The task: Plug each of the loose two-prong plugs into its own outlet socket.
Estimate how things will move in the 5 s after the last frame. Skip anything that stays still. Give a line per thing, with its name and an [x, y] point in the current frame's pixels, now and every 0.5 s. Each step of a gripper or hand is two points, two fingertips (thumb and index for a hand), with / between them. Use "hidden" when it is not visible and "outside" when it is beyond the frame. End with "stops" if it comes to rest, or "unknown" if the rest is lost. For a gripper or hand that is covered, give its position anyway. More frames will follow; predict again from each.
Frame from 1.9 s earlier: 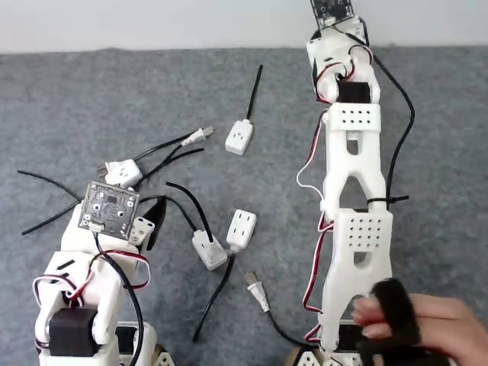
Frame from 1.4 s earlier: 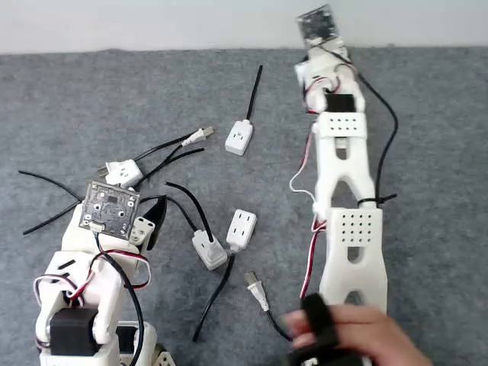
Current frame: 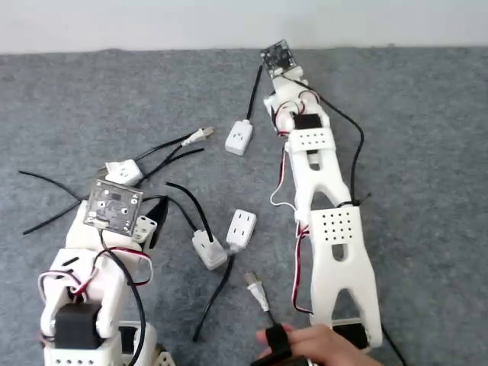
left gripper: [124, 186]/[168, 196] [124, 185]/[168, 194] [124, 185]/[169, 194] [126, 185]/[170, 194] [128, 185]/[173, 194] [128, 185]/[173, 194] [128, 185]/[173, 194] [126, 170]/[175, 183] [156, 144]/[205, 158] [173, 111]/[220, 120] [178, 103]/[220, 111]
right gripper: [283, 101]/[292, 98] [290, 99]/[299, 96] [285, 100]/[294, 97] [282, 101]/[291, 98] [281, 101]/[291, 98] [294, 100]/[303, 97] [309, 97]/[319, 94] [329, 104]/[339, 101] [340, 108]/[350, 105] [345, 108]/[355, 105] [344, 110]/[354, 107]
operator's right hand with black strap: [259, 357]/[256, 335] [264, 354]/[261, 331] [261, 354]/[258, 329] [266, 355]/[263, 329] [277, 357]/[274, 327] outside outside outside outside outside outside

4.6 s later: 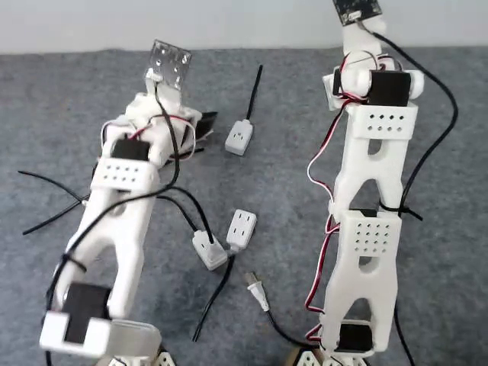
left gripper: [172, 104]/[218, 112] [180, 102]/[220, 111] [191, 109]/[227, 117] [191, 119]/[227, 127] [191, 129]/[226, 138] [190, 132]/[225, 142] [190, 132]/[224, 141] [189, 131]/[224, 140] [188, 130]/[223, 139] [185, 127]/[220, 136] [180, 120]/[215, 129]
right gripper: [346, 108]/[356, 104] [344, 111]/[354, 108] [343, 111]/[353, 108] [343, 111]/[353, 108] [344, 111]/[354, 108] [344, 113]/[354, 110] [345, 117]/[355, 114] [345, 119]/[354, 116] [343, 120]/[353, 117] stops

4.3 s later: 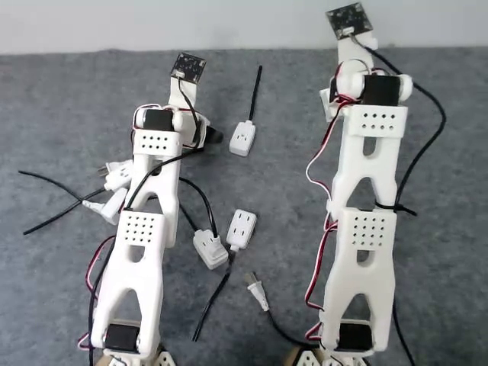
left gripper: [187, 130]/[223, 139] [182, 123]/[217, 132] [177, 116]/[212, 125] [172, 110]/[207, 117] [181, 108]/[216, 114] [191, 106]/[225, 110] [190, 104]/[226, 107] [182, 104]/[217, 107] [177, 109]/[212, 112] [173, 113]/[208, 120] [157, 106]/[194, 114]
right gripper: [342, 120]/[352, 117] [343, 123]/[353, 120] [344, 125]/[354, 122] [345, 127]/[355, 124] [345, 127]/[355, 124] [346, 127]/[356, 124] [346, 127]/[356, 124] [344, 127]/[354, 124] [340, 132]/[349, 129] stops
operator's left hand with black strap: outside outside outside [176, 364]/[185, 346] [186, 364]/[196, 347] [195, 364]/[206, 348] [191, 364]/[201, 348] [172, 364]/[183, 353] [160, 364]/[170, 363] outside outside

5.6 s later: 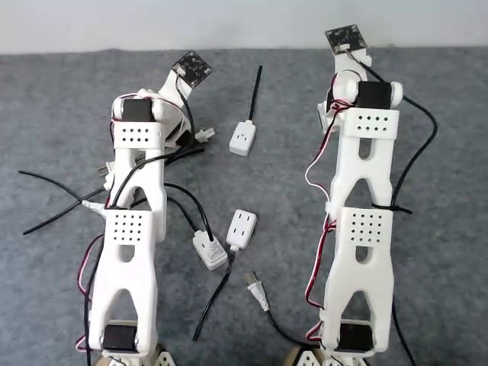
white outlet socket with straight black cord: [247, 126] [247, 126] [247, 126] [247, 126] [247, 126] [232, 140] [211, 159] [207, 162] stops
white outlet socket with inserted plug and black cords: [113, 198] [113, 198] [113, 198] [113, 198] [113, 198] [113, 198] [113, 198] [113, 198] [113, 198] [112, 199] [106, 205]
left gripper: [166, 124]/[193, 146] [179, 133]/[204, 158] [179, 133]/[204, 158] [179, 133]/[204, 158] [179, 133]/[204, 158] [179, 133]/[204, 158] [179, 133]/[204, 158] [179, 135]/[194, 151] [173, 139]/[181, 146] [168, 139]/[174, 145] [153, 137]/[159, 143]
right gripper: [339, 134]/[348, 131] [334, 140]/[344, 136] [332, 140]/[342, 137] [332, 143]/[342, 140] [331, 145]/[341, 142] stops
hand with beige sleeve: outside outside outside outside [230, 82]/[267, 90] [224, 92]/[257, 110] [168, 66]/[202, 75] outside outside outside outside

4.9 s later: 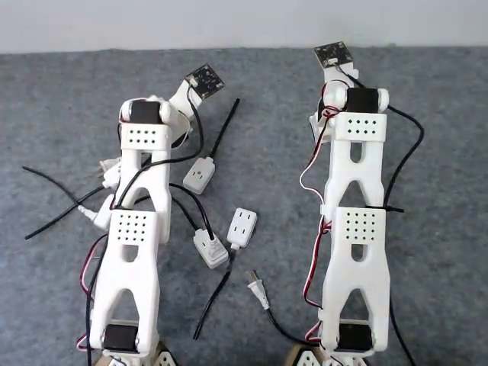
white two-prong plug with black cord: hidden hidden [119, 130] [163, 126] [139, 164] [120, 205] [119, 234] [151, 212] [179, 212] [208, 211] [226, 208]
white outlet socket with curved cord and inserted plug: [201, 233] [201, 233] [201, 233] [201, 233] [201, 233] [201, 233] [201, 233] [202, 233] [207, 231] [212, 229] [214, 227]
white outlet socket with inserted plug and black cords: [108, 204] [100, 213] stops
left gripper: [158, 138]/[164, 144] [133, 133]/[140, 139] [117, 114]/[126, 120] [161, 95]/[172, 100] [135, 148]/[148, 155] [115, 199]/[130, 205] [113, 228]/[128, 234] [139, 204]/[155, 211] [138, 197]/[165, 210] [138, 190]/[175, 209] [121, 178]/[167, 199]
right gripper: [329, 146]/[339, 143] [329, 146]/[339, 143] [329, 146]/[339, 143] [329, 146]/[339, 143] [329, 146]/[339, 143] [330, 133]/[340, 131] [329, 110]/[339, 108] [322, 122]/[332, 120] [317, 125]/[327, 123] [312, 128]/[322, 126] [291, 133]/[303, 129]

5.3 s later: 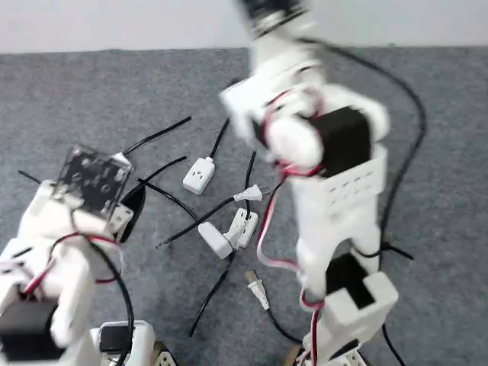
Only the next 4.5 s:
white two-prong plug with black cord: [227, 203] [227, 203] [227, 203] [227, 203] [225, 203] [215, 201] [207, 196] [209, 198] [209, 198] [211, 194]
left gripper: [98, 166]/[146, 183] [75, 178]/[135, 196] [68, 182]/[129, 199] [65, 184]/[125, 200] stops
right gripper: [265, 138]/[278, 131] [220, 191]/[230, 184] [201, 212]/[209, 203] [209, 213]/[218, 206] [218, 213]/[228, 204] [226, 216]/[234, 202] [229, 210]/[237, 194] [232, 208]/[236, 191] [236, 206]/[237, 187] [242, 199]/[241, 183]

